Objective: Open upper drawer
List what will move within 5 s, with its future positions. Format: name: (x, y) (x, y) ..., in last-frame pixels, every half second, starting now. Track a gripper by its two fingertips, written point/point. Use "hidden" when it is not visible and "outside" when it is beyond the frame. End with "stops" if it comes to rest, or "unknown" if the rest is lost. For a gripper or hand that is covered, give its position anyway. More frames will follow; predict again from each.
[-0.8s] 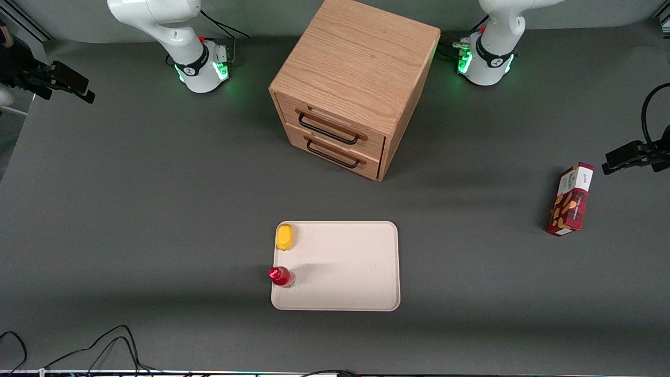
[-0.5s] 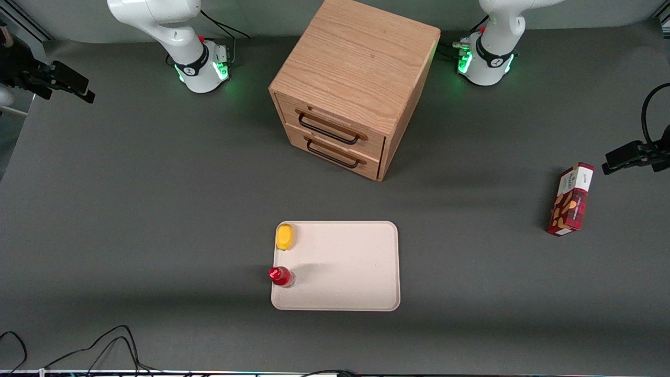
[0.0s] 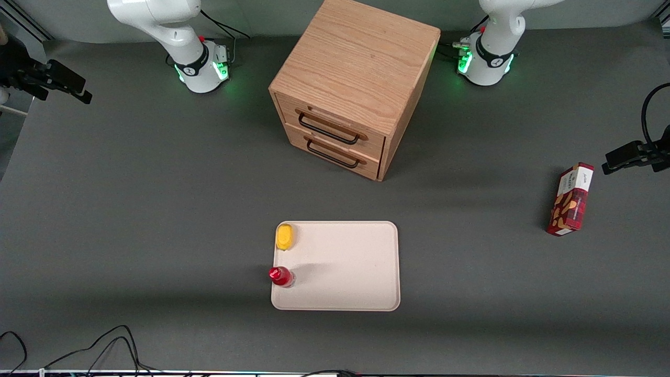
wooden upper drawer with black handle: (344, 93) (344, 93) (344, 93) (344, 93) (344, 93) (344, 93) (342, 97) (334, 113) (324, 133) (316, 147) (312, 156)
gripper: (49, 98)/(89, 101) (78, 91)/(118, 70) (208, 118)/(225, 80) (287, 150)/(298, 116) (318, 156)/(331, 125) (317, 157)/(331, 127) (316, 162)/(329, 133) (304, 184)/(319, 156) (288, 206)/(305, 179) (277, 220)/(294, 194) (271, 229)/(288, 203)

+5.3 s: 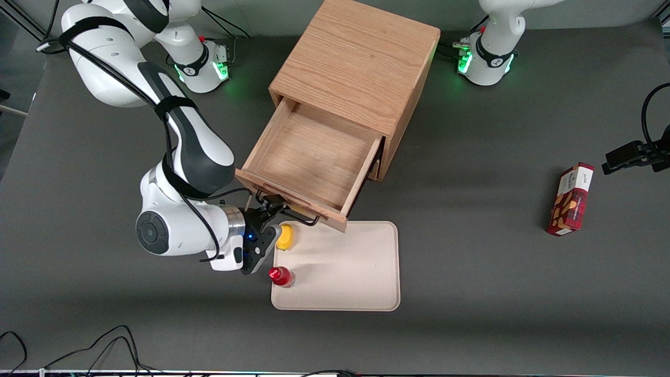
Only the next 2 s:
gripper: (270, 235)/(288, 208) (266, 236)/(283, 209) (220, 206)/(245, 170) (86, 115)/(137, 95) (75, 89)/(116, 89)

